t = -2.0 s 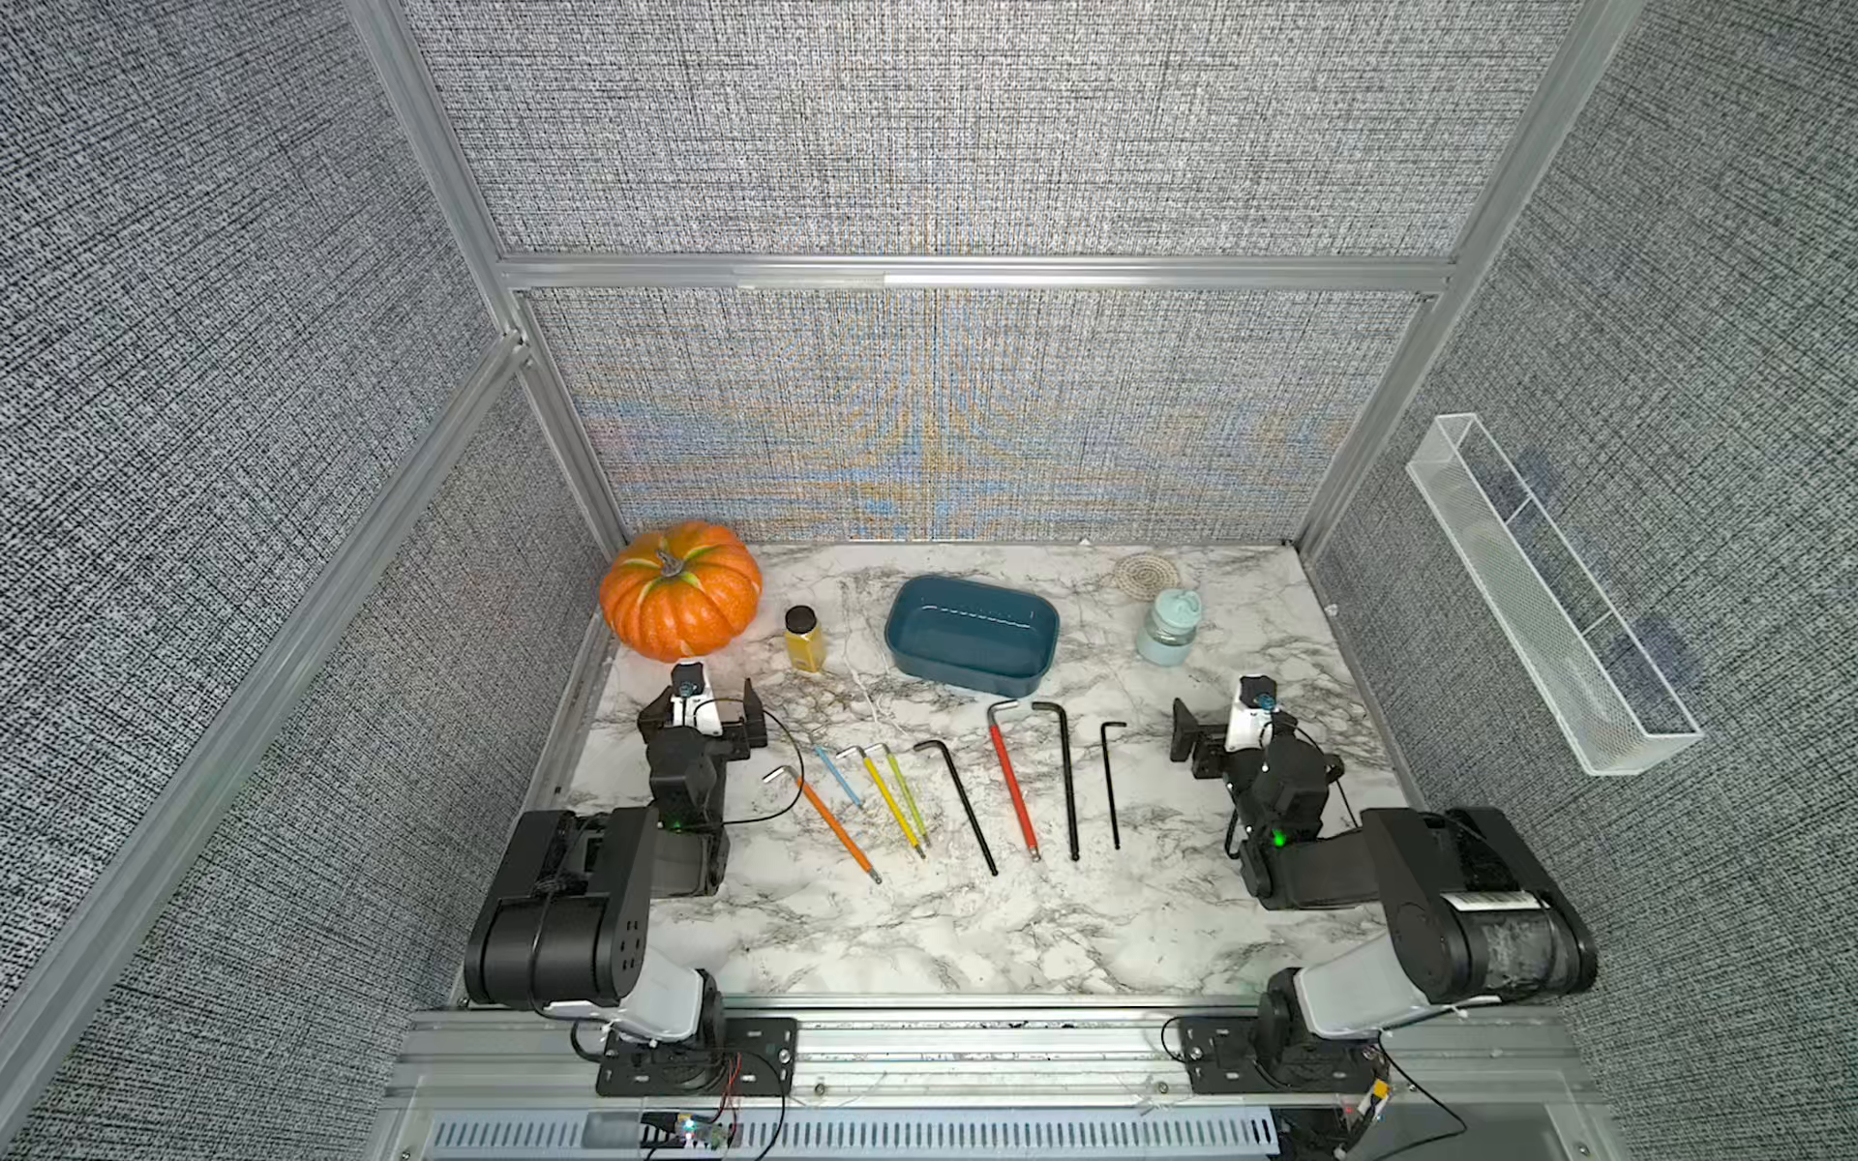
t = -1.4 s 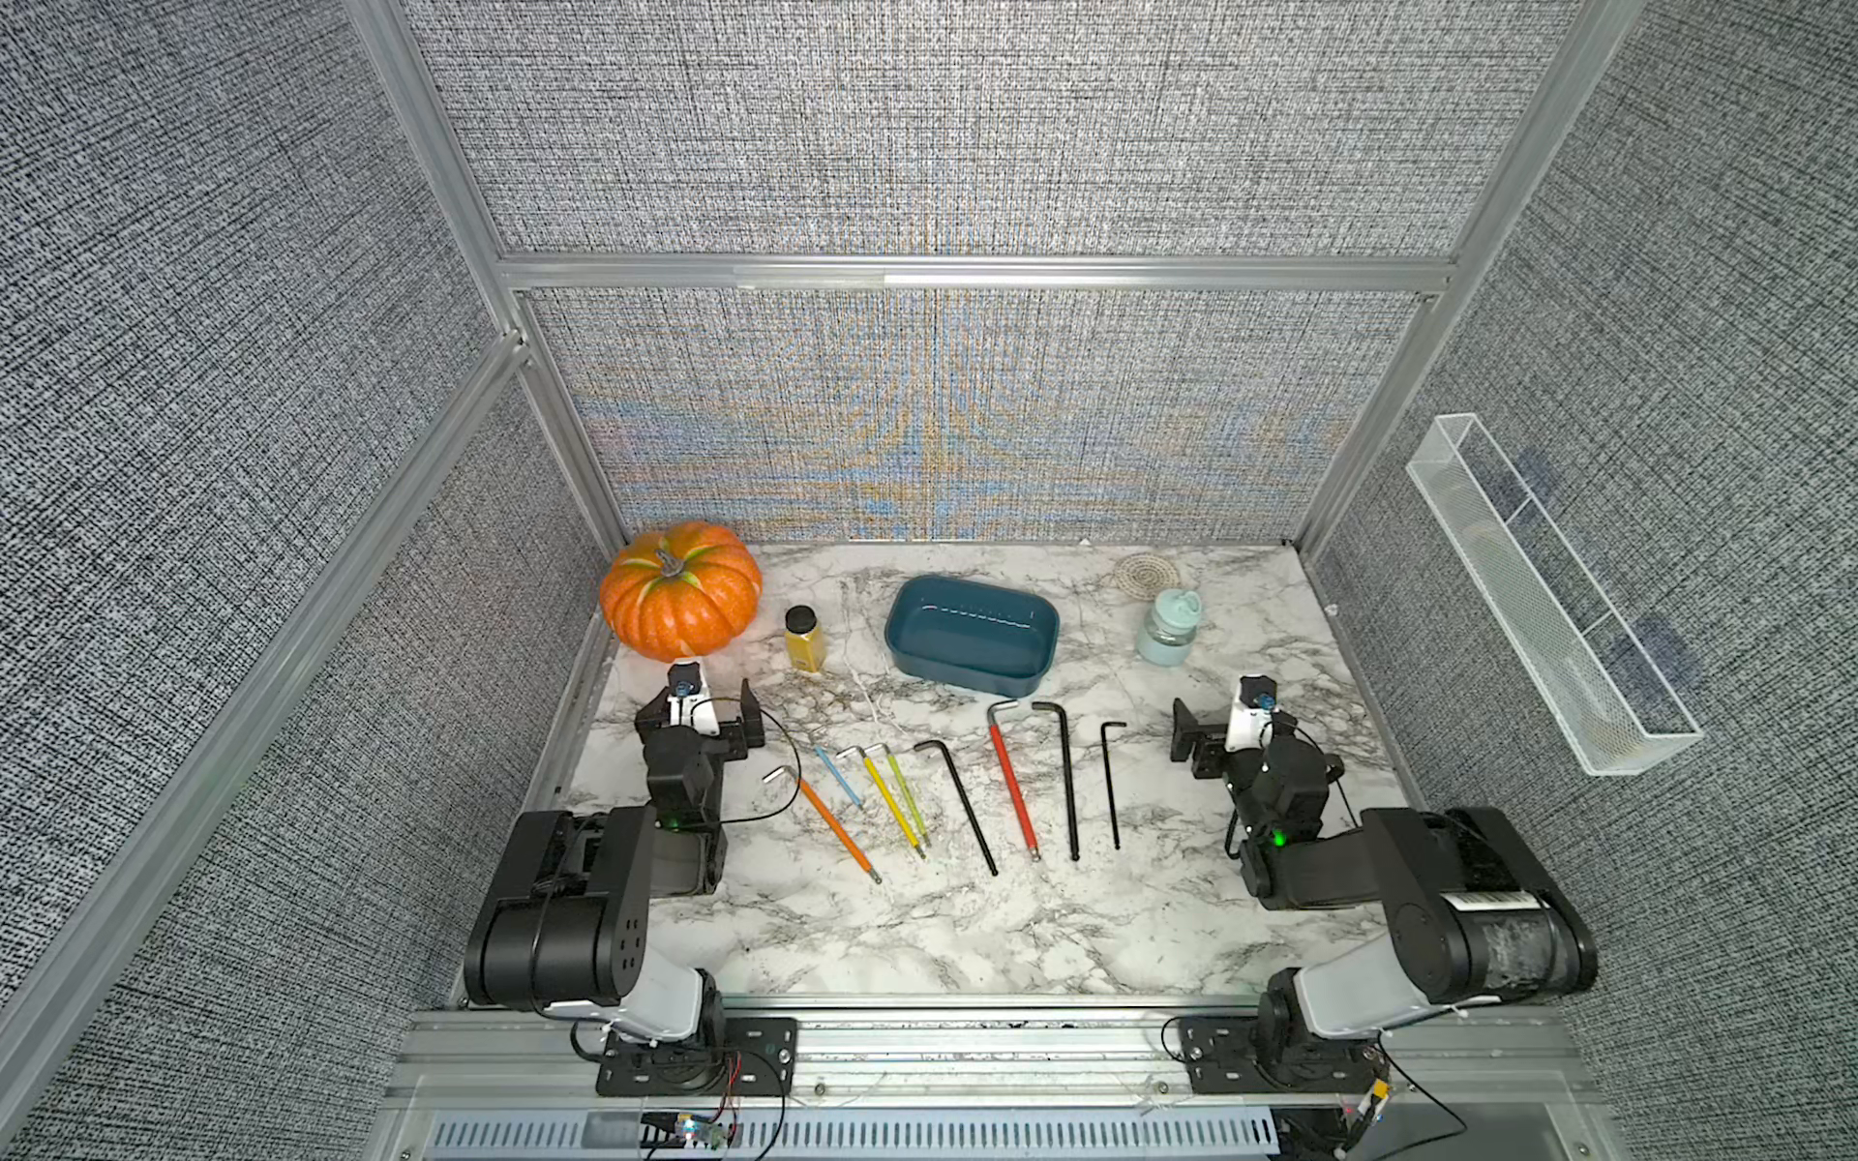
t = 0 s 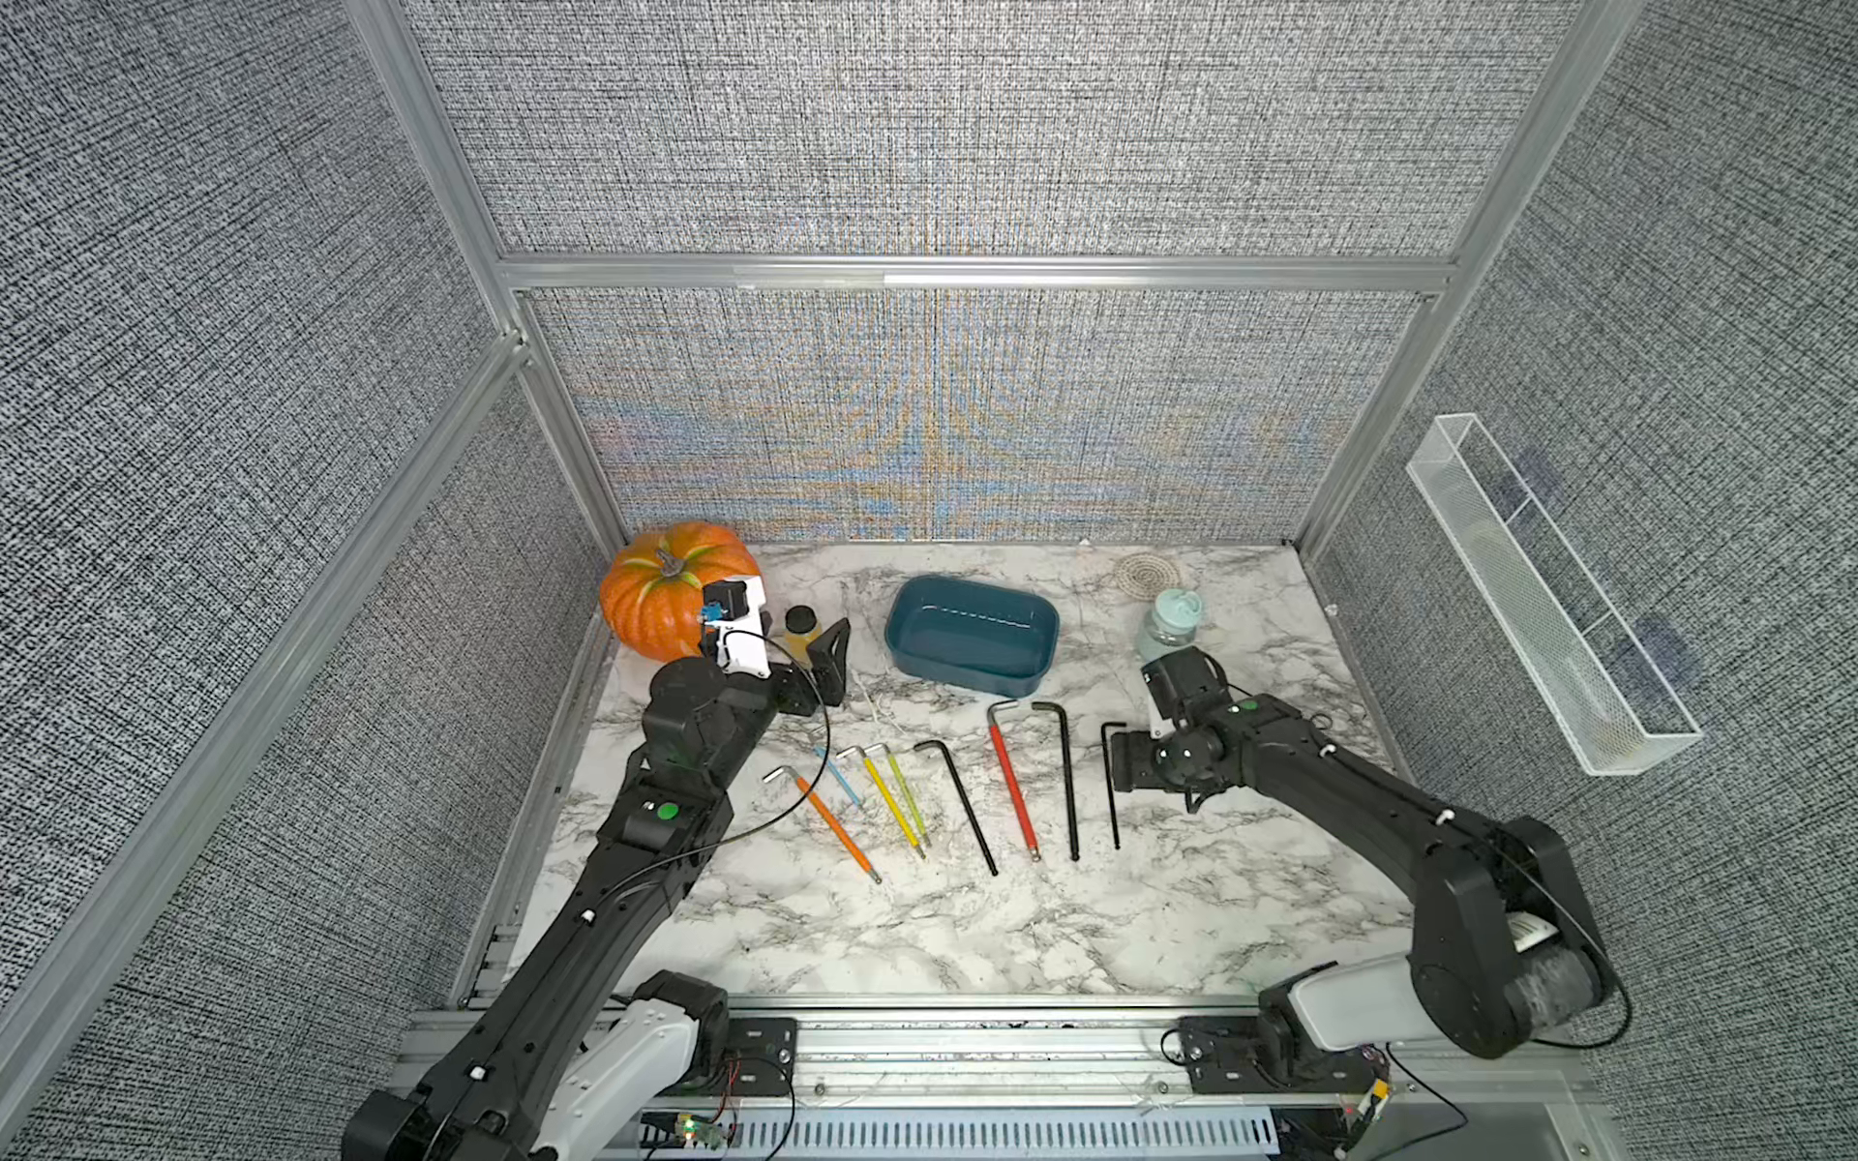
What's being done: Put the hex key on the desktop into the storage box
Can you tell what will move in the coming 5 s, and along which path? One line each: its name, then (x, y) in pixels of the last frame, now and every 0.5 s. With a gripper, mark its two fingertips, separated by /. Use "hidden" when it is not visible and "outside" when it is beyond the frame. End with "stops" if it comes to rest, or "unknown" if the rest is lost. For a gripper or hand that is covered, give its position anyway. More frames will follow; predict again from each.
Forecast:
small black hex key: (1109, 781) (1109, 781) (1109, 781) (1112, 778) (1114, 755) (1111, 709) (1089, 655) (1033, 619) (985, 618) (962, 633) (950, 640)
robot's right gripper: (1115, 772)/(1176, 772) (1097, 773)/(1144, 772) (1102, 776)/(1129, 776) (1105, 772)/(1108, 772) (1107, 765)/(1111, 765) (1109, 698)/(1113, 698) (1085, 641)/(1089, 640) (1024, 600)/(1027, 598) (980, 611)/(983, 609) (966, 632)/(969, 629) (946, 646)/(959, 631)

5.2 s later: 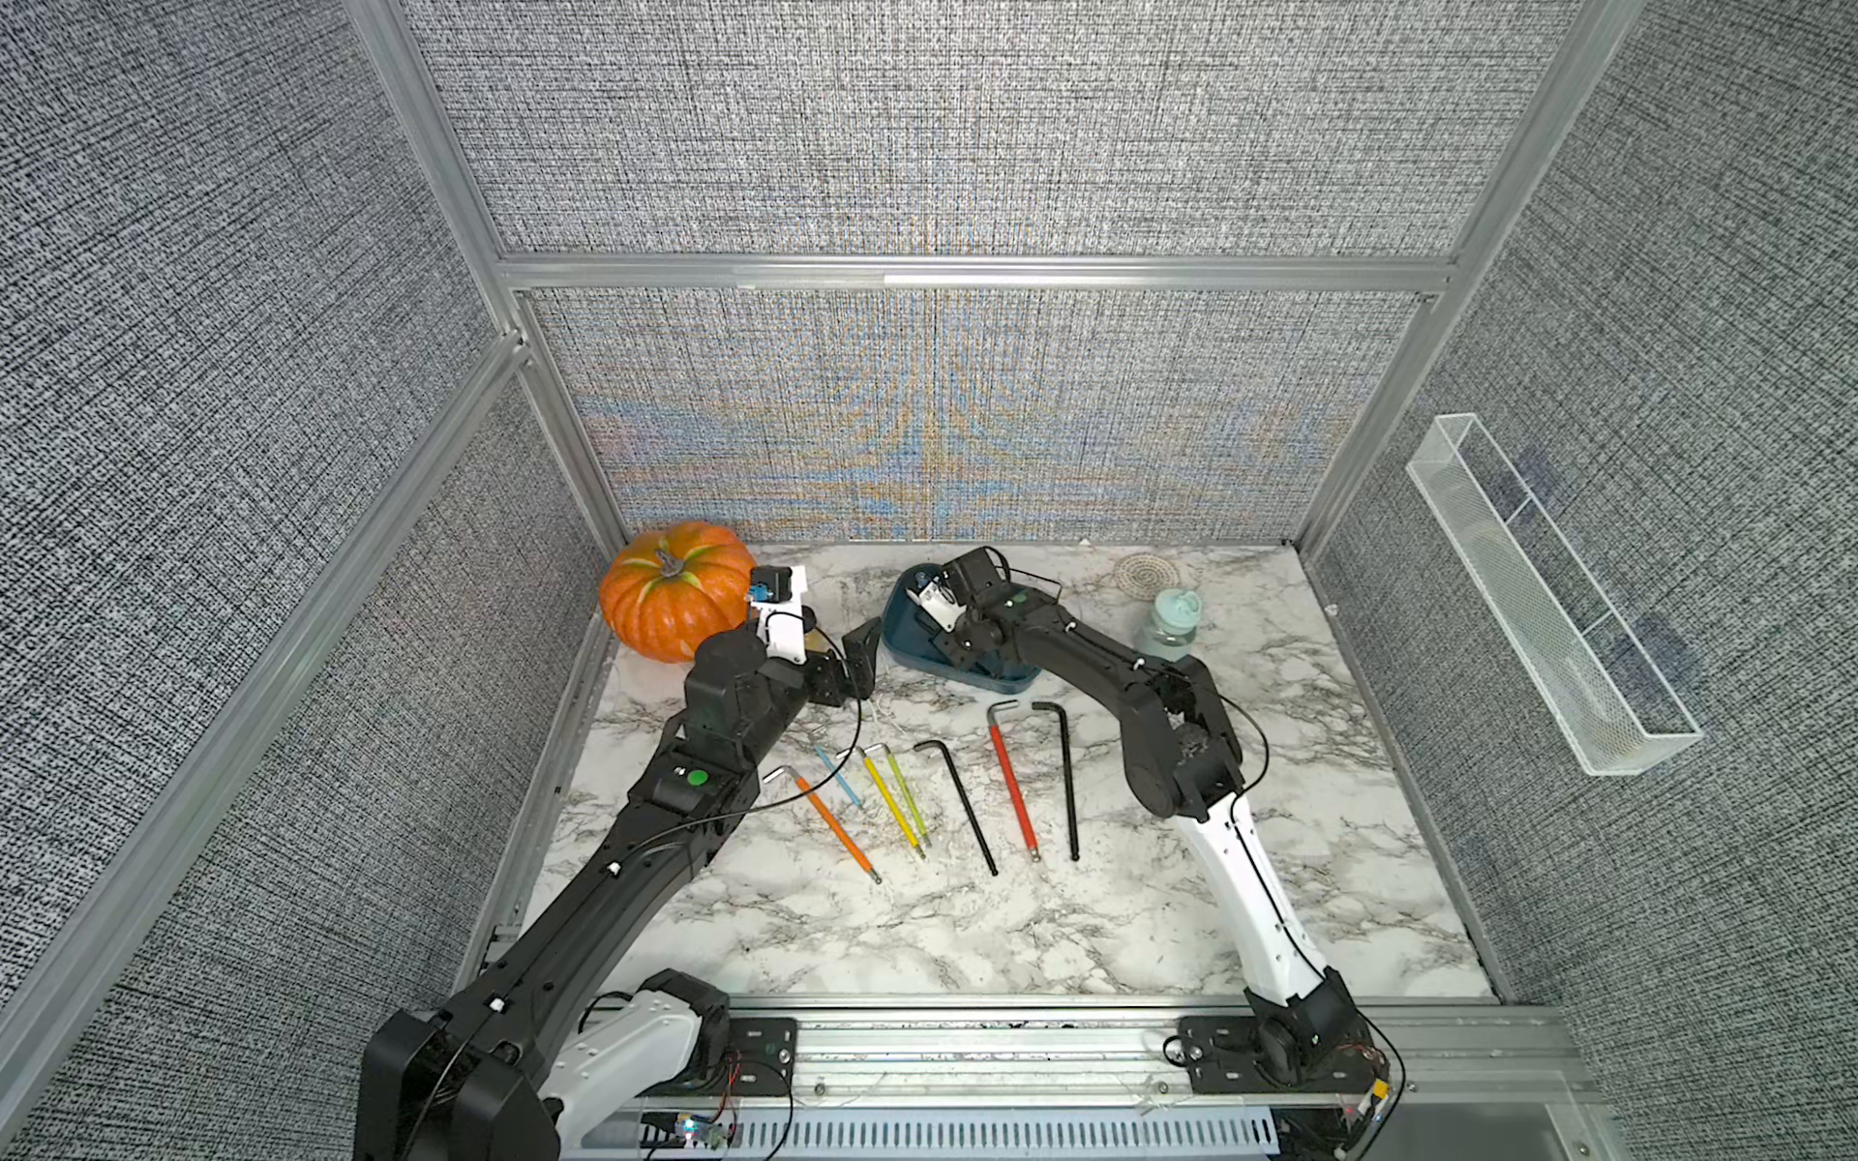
large black hex key: (1065, 775) (1065, 775) (1065, 775) (1065, 775) (1065, 775) (1069, 775) (1093, 752) (1087, 683) (1019, 569) (983, 582) (971, 609)
robot's right gripper: (942, 646)/(963, 622) (942, 574)/(982, 539) (1038, 622)/(1105, 601) (1066, 776)/(1121, 770) (1052, 773)/(1090, 770) (1064, 779)/(1077, 778) (1088, 783)/(1094, 781) (1096, 656)/(1102, 654) (1021, 573)/(1027, 570) (983, 586)/(987, 583) (973, 620)/(976, 616)

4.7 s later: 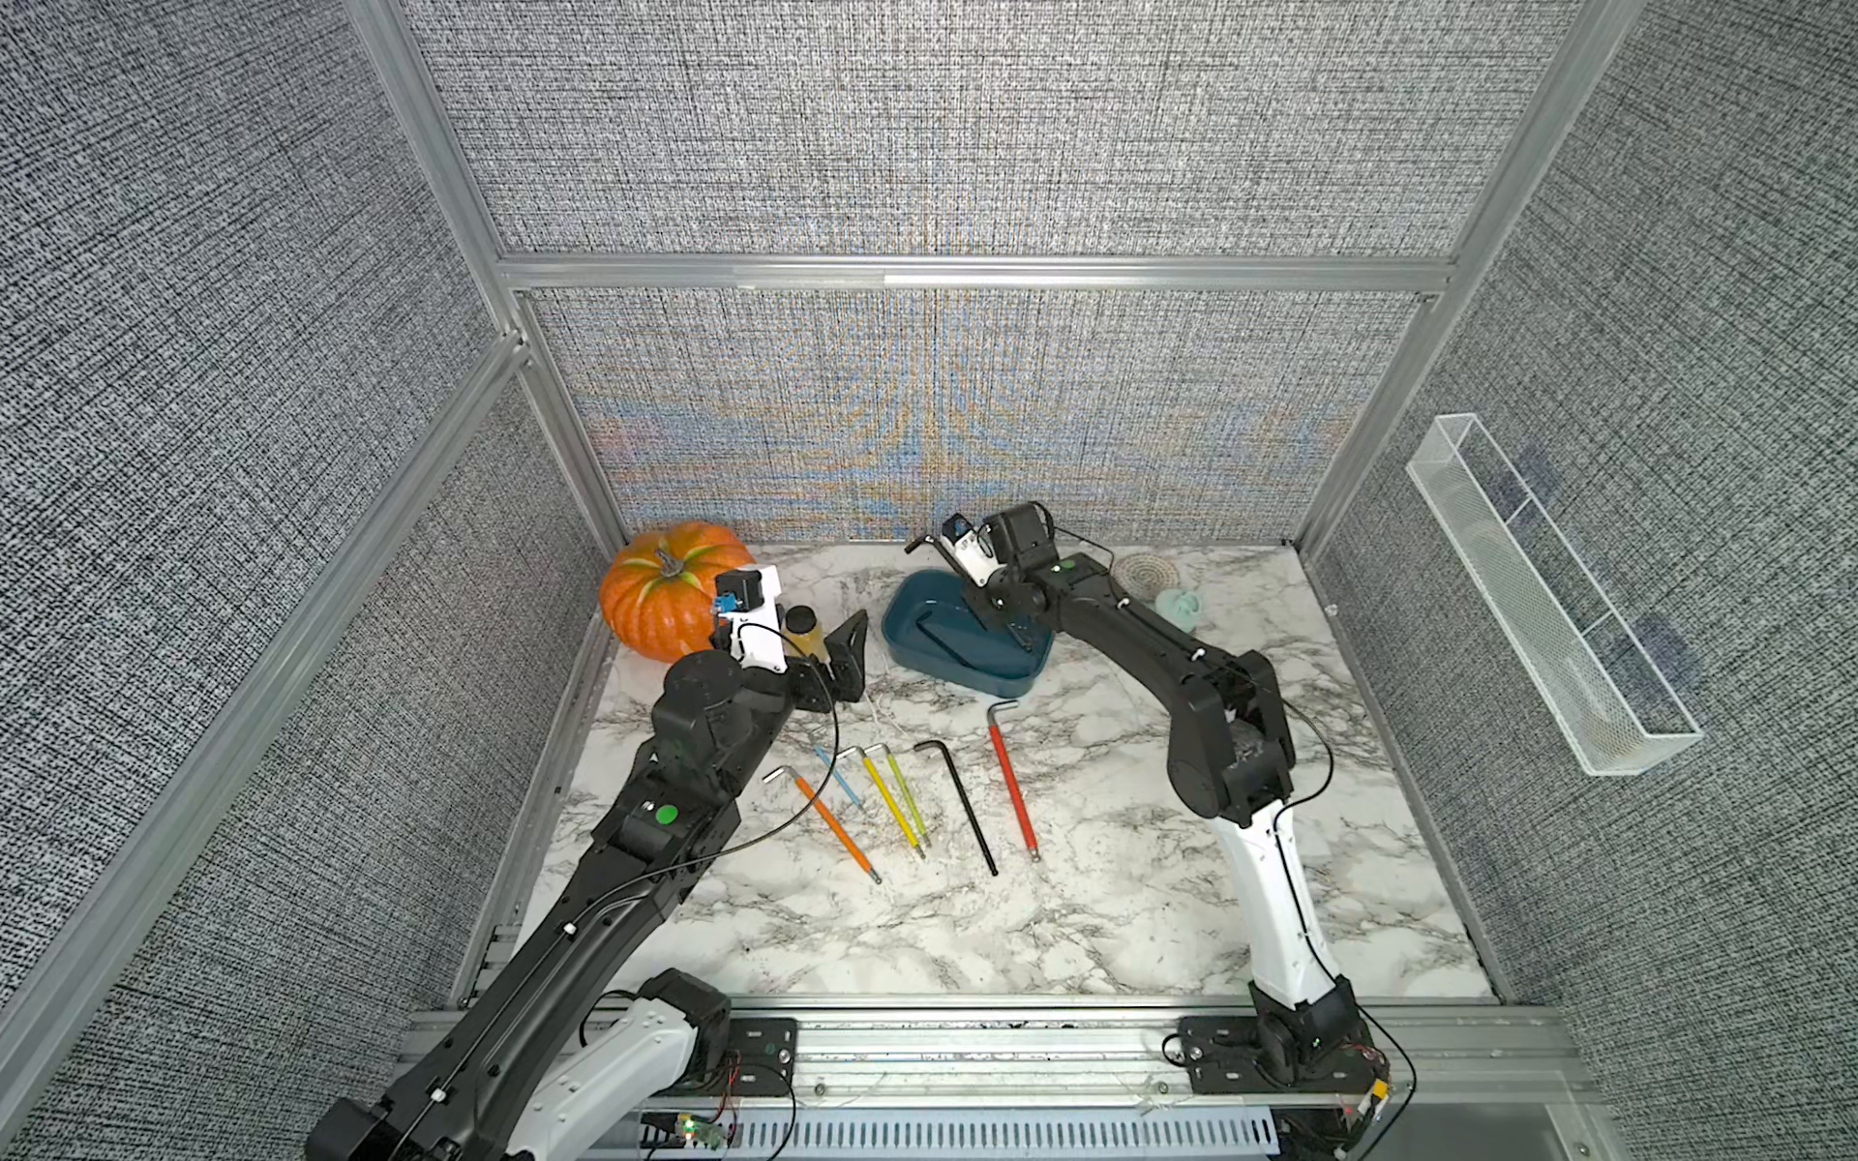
large black hex key: (972, 589) (970, 622) stops
robot's left gripper: (784, 608)/(864, 615) (782, 610)/(863, 617) (779, 606)/(861, 614) (779, 606)/(861, 613) (779, 606)/(861, 614) (789, 606)/(870, 617) (795, 609)/(874, 618) (796, 612)/(873, 620) (798, 614)/(875, 621) (807, 597)/(885, 602) (831, 591)/(907, 595)
robot's right gripper: (973, 591)/(977, 587) (975, 629)/(979, 625) (975, 639)/(979, 635) (968, 642)/(984, 626) (959, 587)/(1012, 551) (1000, 619)/(1068, 589) (993, 736)/(1060, 710) (982, 784)/(1044, 764) (986, 794)/(1026, 781) (1001, 790)/(1005, 789) (986, 783)/(993, 779)

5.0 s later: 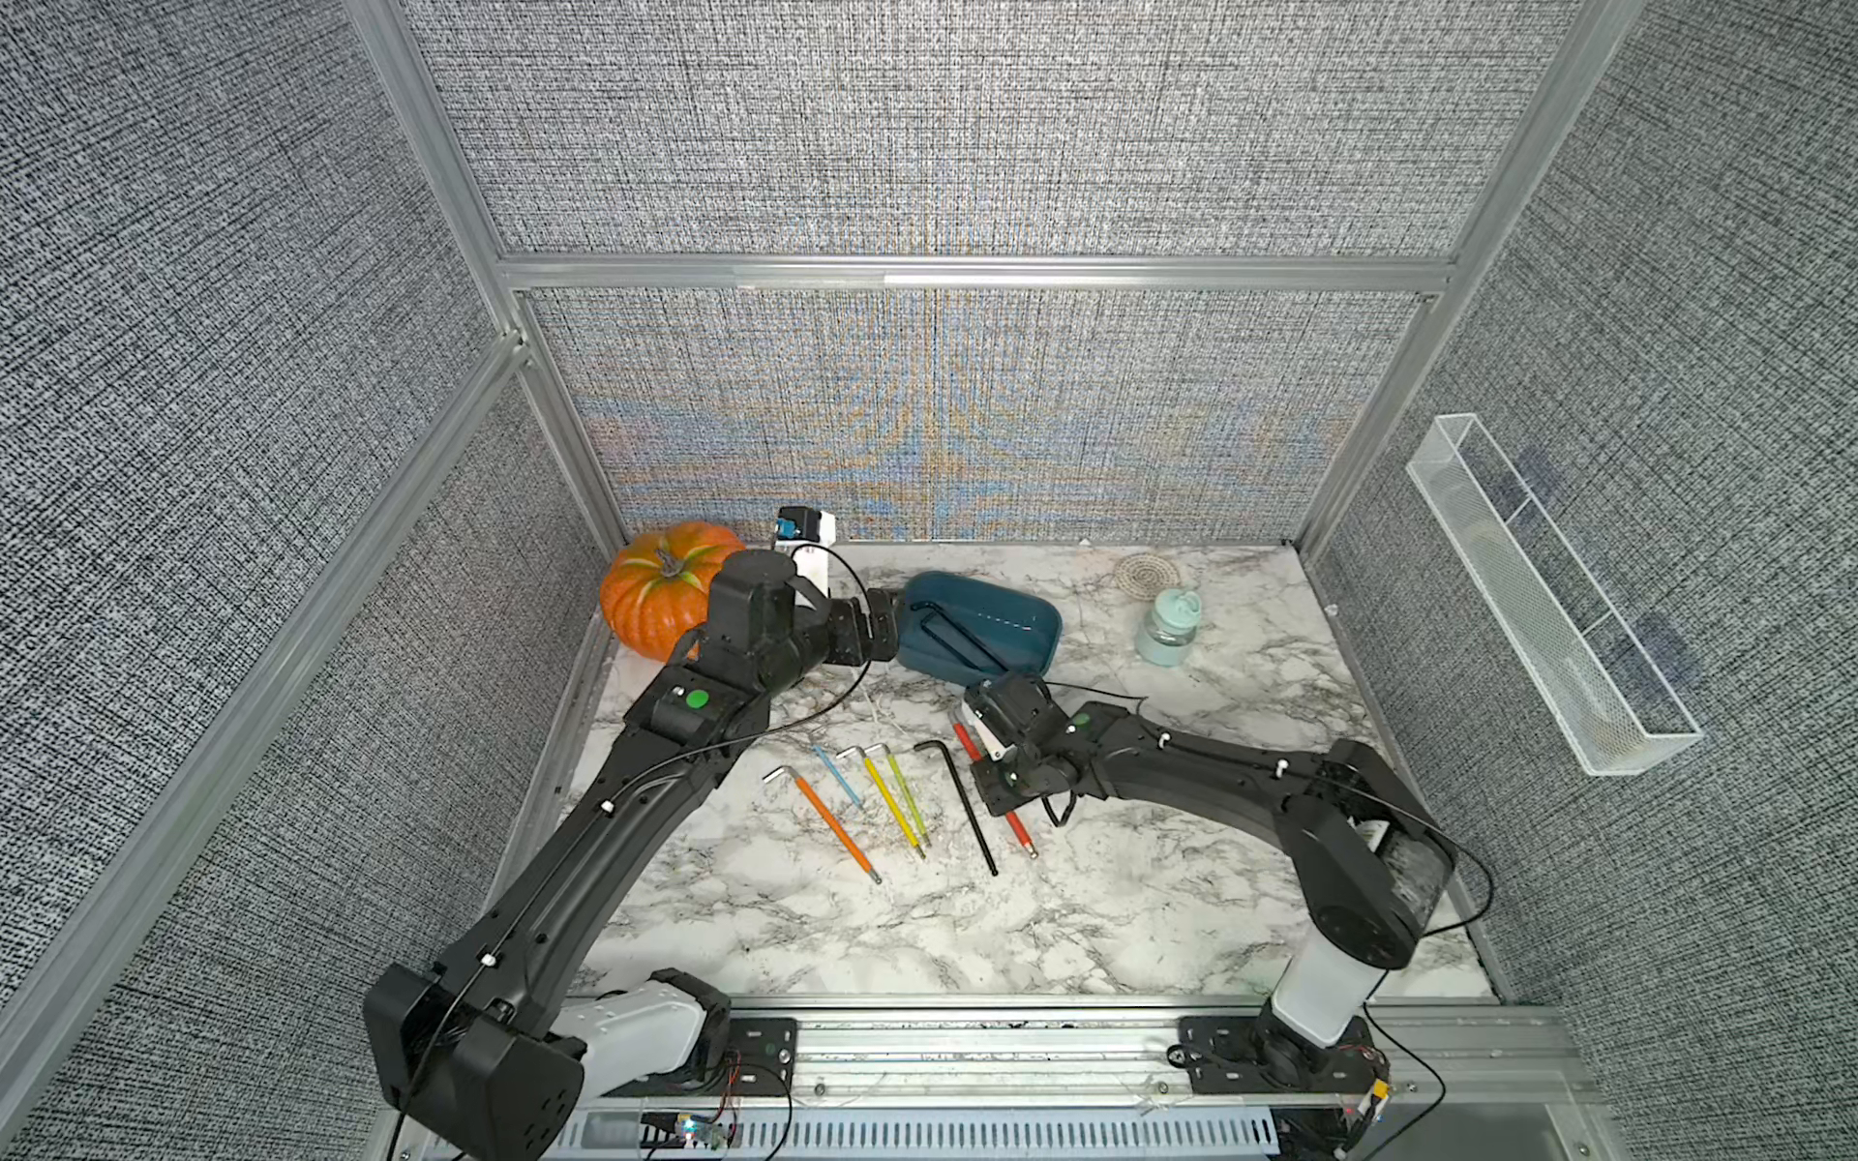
red hex key: (996, 784) (983, 680) (982, 625) (981, 614) (972, 636) stops
robot's right gripper: (987, 786)/(994, 783) (972, 684)/(979, 678) (998, 632)/(1003, 627) (967, 607)/(972, 601) (974, 644)/(979, 639) (969, 659)/(973, 654) (965, 664)/(970, 659) (962, 655)/(979, 640) (946, 664)/(979, 639) (955, 782)/(996, 762) (949, 812)/(990, 795)

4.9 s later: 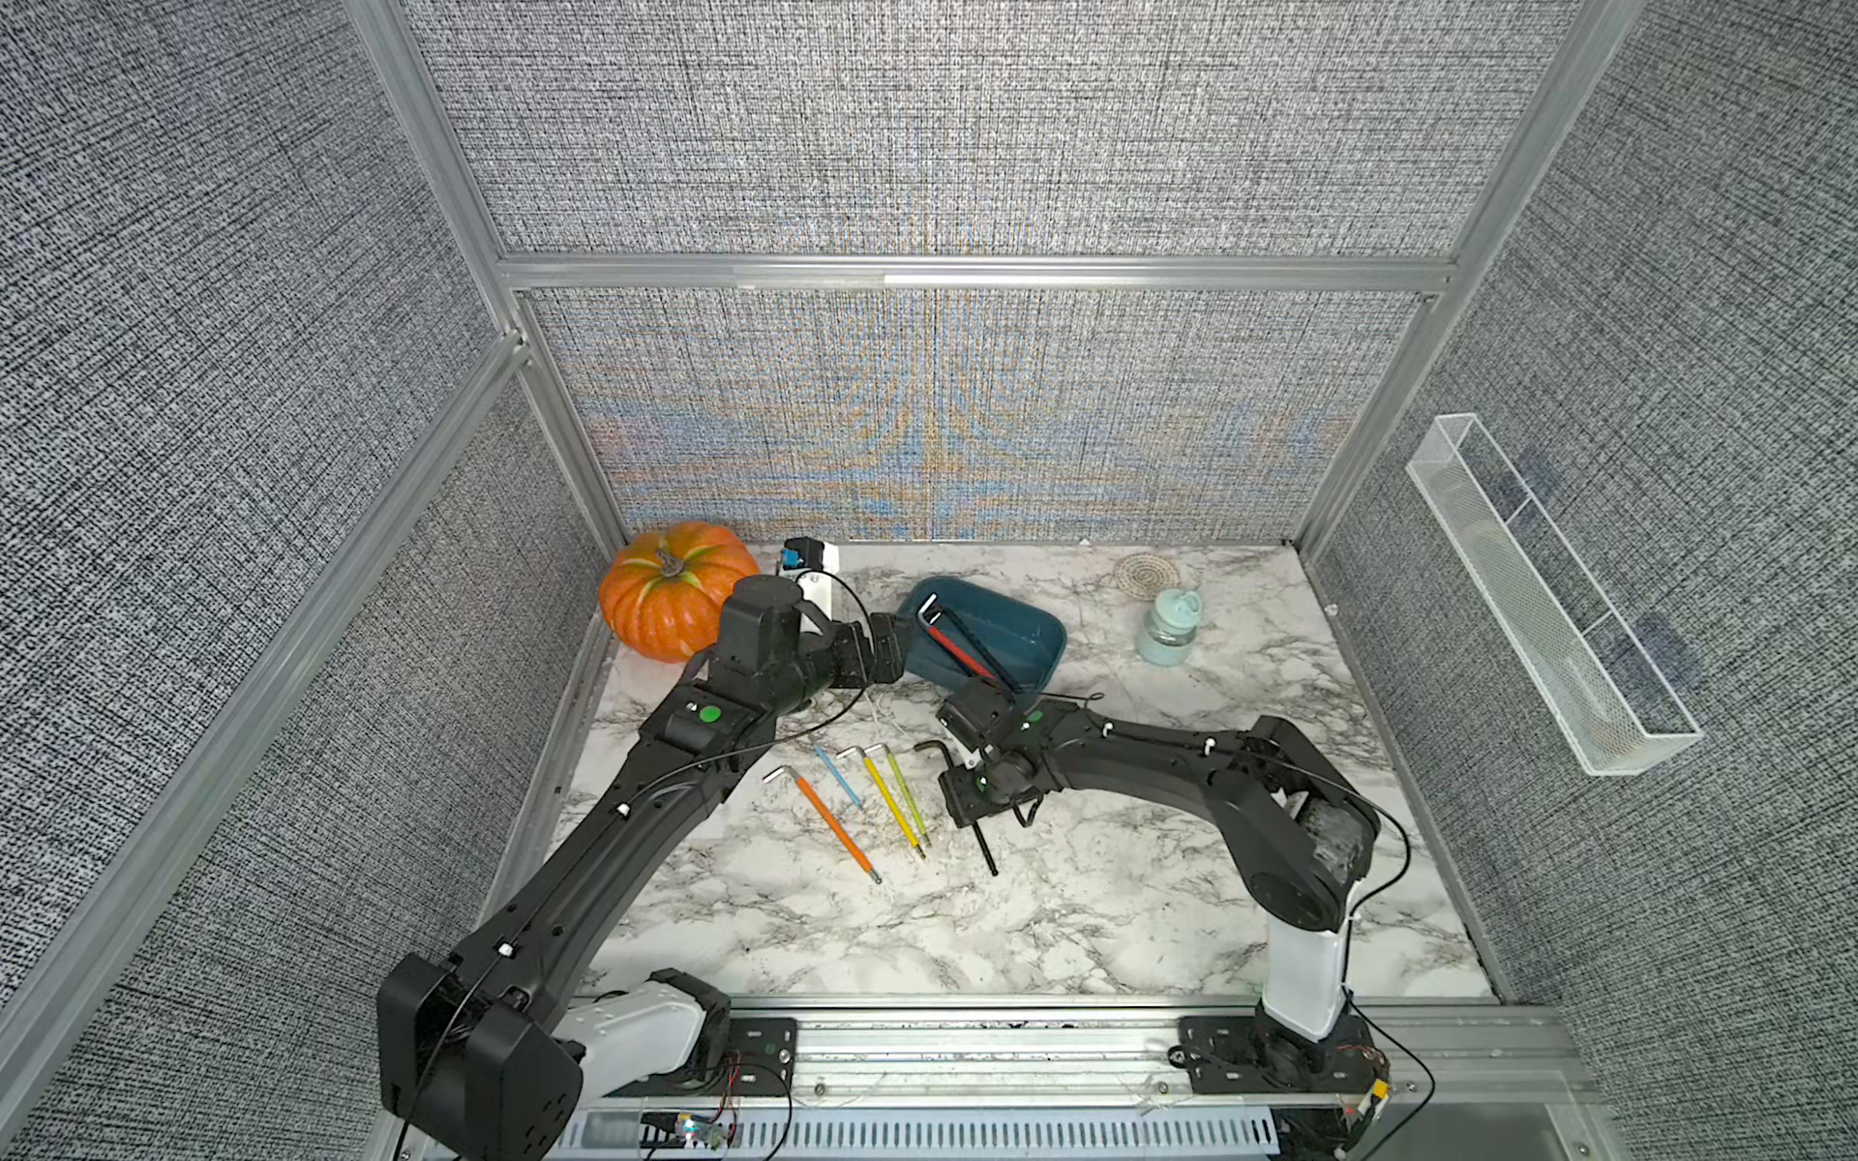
medium black hex key: (964, 801) (967, 801) (971, 796) (981, 757) (995, 653) (982, 620) (975, 631) stops
robot's left gripper: (844, 626)/(914, 624) (843, 621)/(914, 621) (841, 615)/(912, 615) (839, 619)/(910, 619) (857, 613)/(923, 614) (859, 613)/(925, 613) (855, 609)/(923, 605) (857, 605)/(925, 601) (853, 607)/(921, 603) (841, 608)/(911, 604) (823, 593)/(896, 584)
robot's right gripper: (950, 810)/(991, 793) (960, 802)/(974, 796) (966, 799)/(970, 798) (974, 754)/(978, 752) (989, 634)/(993, 631) (969, 611)/(973, 608) (974, 640)/(977, 637) (981, 652)/(984, 649) (976, 651)/(998, 637) (954, 627)/(988, 605) (921, 779)/(953, 755)

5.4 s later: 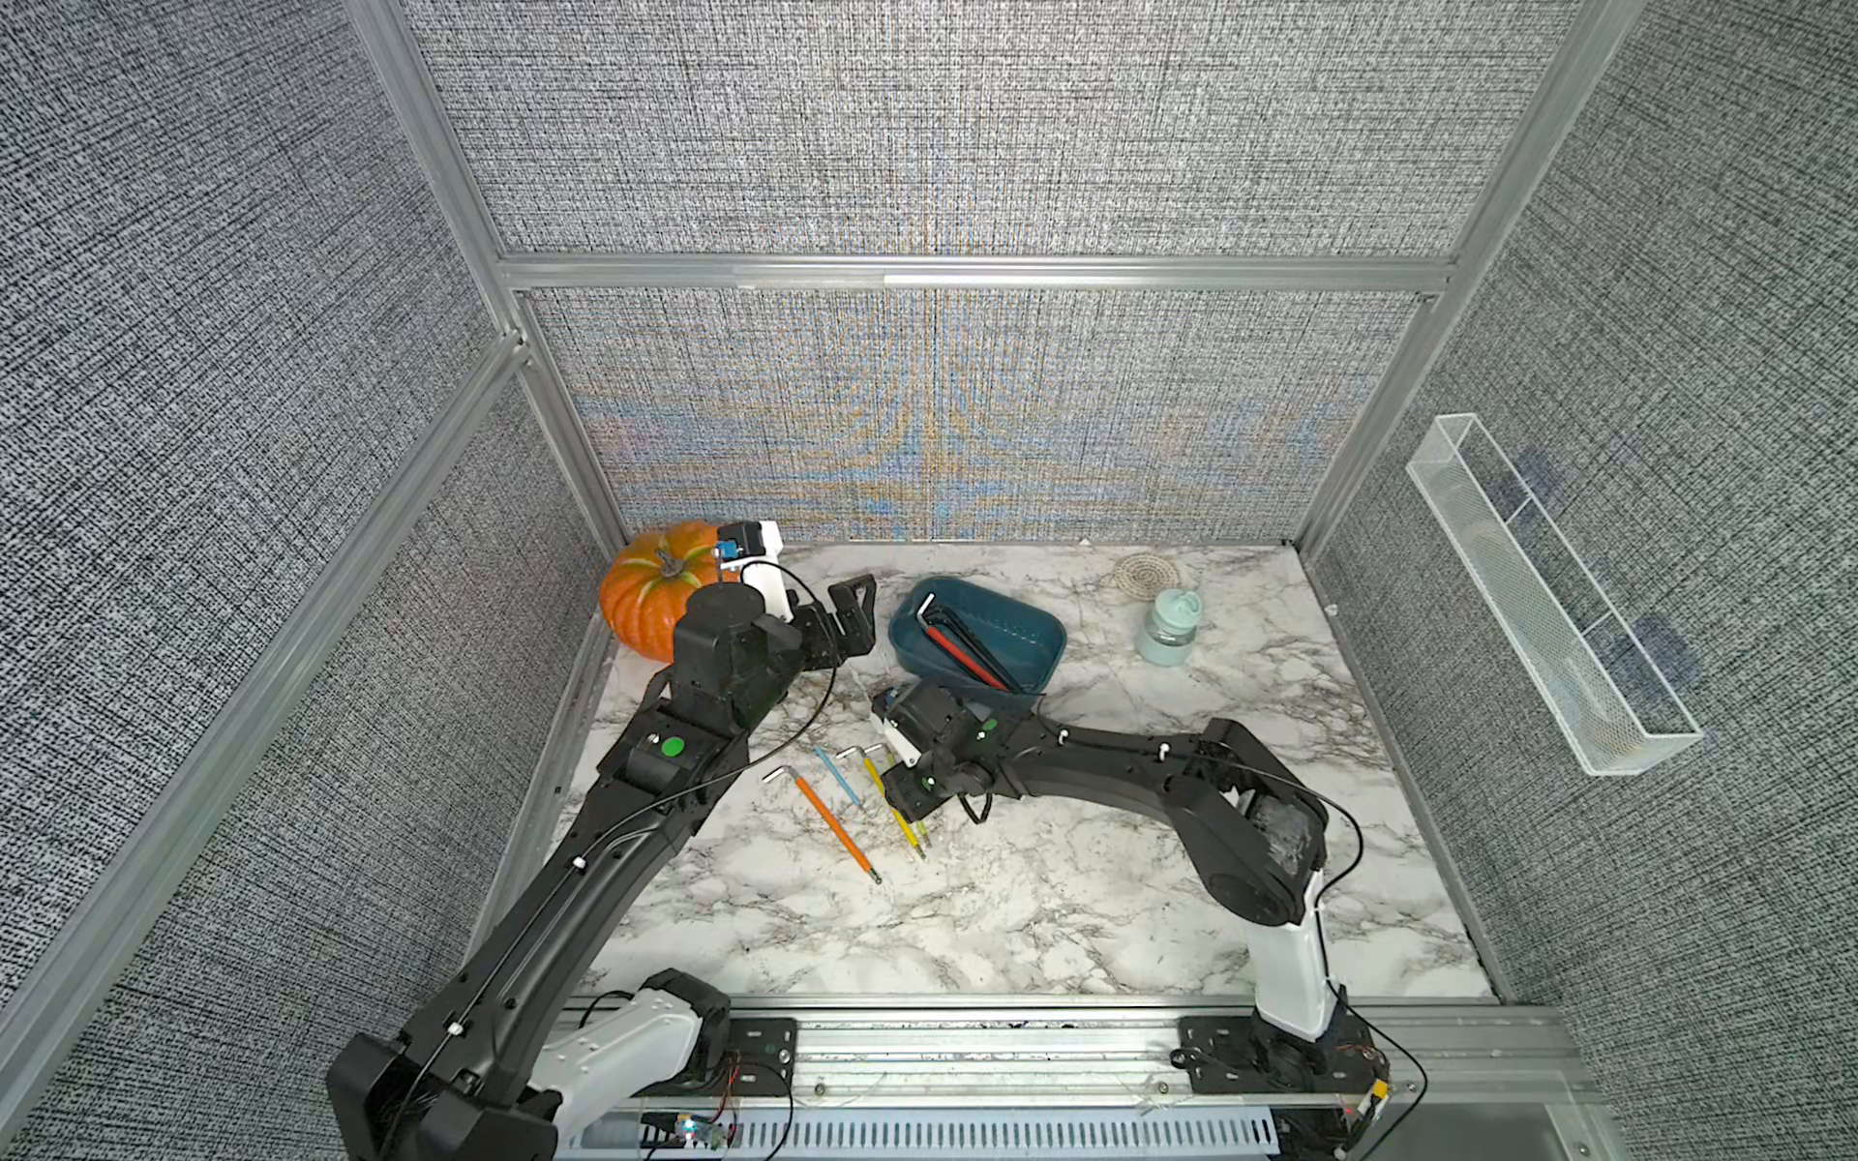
lime green hex key: (906, 792) (906, 792) (906, 792) (907, 789) (915, 778) (957, 719) (991, 641) (987, 633) (977, 641) (975, 644) hidden
robot's left gripper: (797, 594)/(871, 581) (747, 603)/(827, 581) (746, 603)/(826, 581) (746, 601)/(826, 581) (745, 600)/(826, 580) (744, 605)/(825, 586) (759, 608)/(837, 589) (758, 599)/(837, 581) stops
robot's right gripper: (890, 797)/(921, 775) (892, 803)/(922, 782) (899, 798)/(926, 780) (908, 792)/(916, 787) (926, 779)/(930, 777) (956, 729)/(960, 726) (996, 646)/(1000, 644) (981, 632)/(984, 630) (977, 645)/(981, 643) (970, 627)/(986, 617) (913, 739)/(935, 720)

